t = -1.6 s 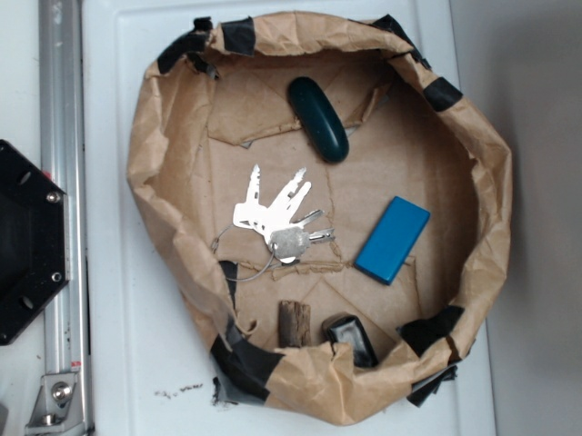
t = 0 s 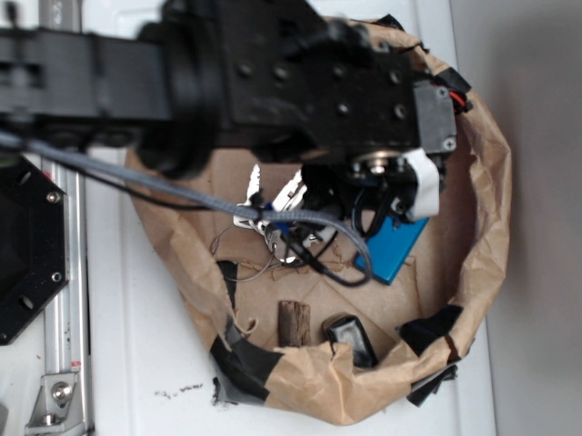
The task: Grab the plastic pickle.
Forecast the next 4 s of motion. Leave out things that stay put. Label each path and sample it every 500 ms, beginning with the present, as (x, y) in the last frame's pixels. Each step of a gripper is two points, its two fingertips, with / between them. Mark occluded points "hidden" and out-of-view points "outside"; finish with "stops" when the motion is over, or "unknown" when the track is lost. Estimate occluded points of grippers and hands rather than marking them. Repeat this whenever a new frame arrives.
dark green plastic pickle: hidden hidden hidden hidden (318, 123) (324, 122) (334, 119) (341, 116) (339, 124)
black robot gripper: (318, 204)/(405, 159) (273, 170)/(359, 125) (259, 148)/(350, 109) (266, 147)/(357, 104) (279, 148)/(359, 104) (298, 145)/(356, 112) (312, 141)/(358, 117) (318, 139)/(361, 114) (314, 145)/(347, 118)

